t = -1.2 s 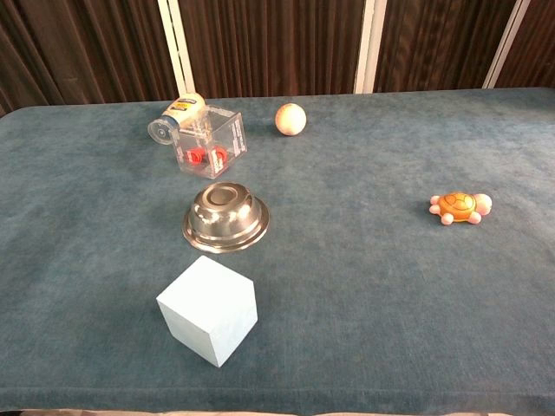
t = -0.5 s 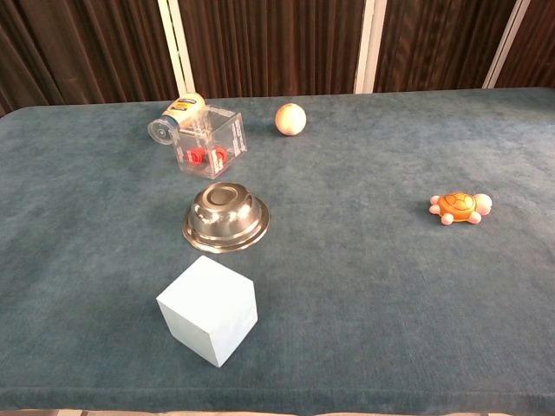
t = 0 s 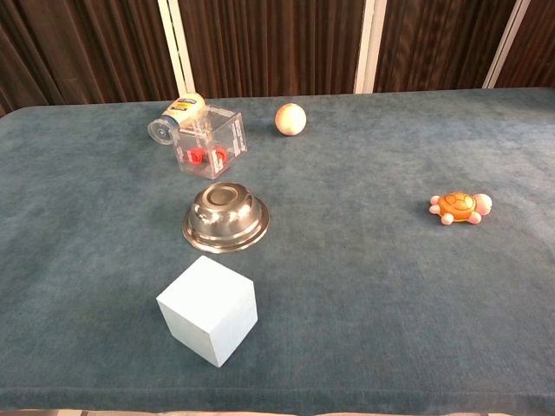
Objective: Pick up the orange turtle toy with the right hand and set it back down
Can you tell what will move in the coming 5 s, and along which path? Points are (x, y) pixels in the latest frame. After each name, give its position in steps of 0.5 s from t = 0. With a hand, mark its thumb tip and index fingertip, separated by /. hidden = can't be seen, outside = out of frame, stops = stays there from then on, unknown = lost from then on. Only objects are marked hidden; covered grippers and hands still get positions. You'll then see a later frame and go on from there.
orange turtle toy: (460, 207) (460, 207) (460, 207) (458, 203) (456, 198) (460, 195) (466, 192) (466, 210) (466, 209) (466, 204) (467, 204)
right robot hand: outside (516, 211)/(496, 165) (476, 219)/(462, 183) (458, 213)/(448, 188) (447, 203)/(440, 191) (449, 198)/(444, 187) (457, 199)/(450, 178) (471, 228)/(452, 170) (475, 229)/(454, 183) (460, 214)/(454, 192) (461, 215)/(457, 192)

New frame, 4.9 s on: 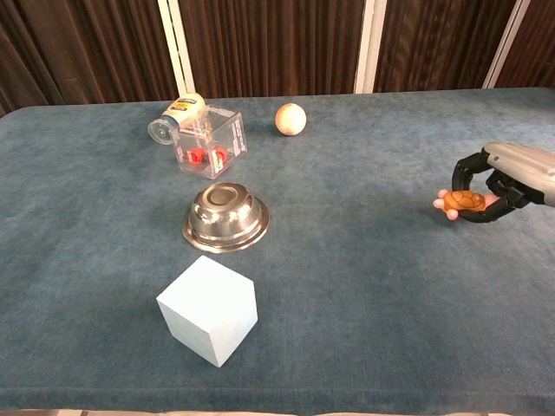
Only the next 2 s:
right robot hand: (460, 213)/(456, 191) (465, 221)/(459, 198) (490, 220)/(460, 149) (551, 153)/(519, 126) outside

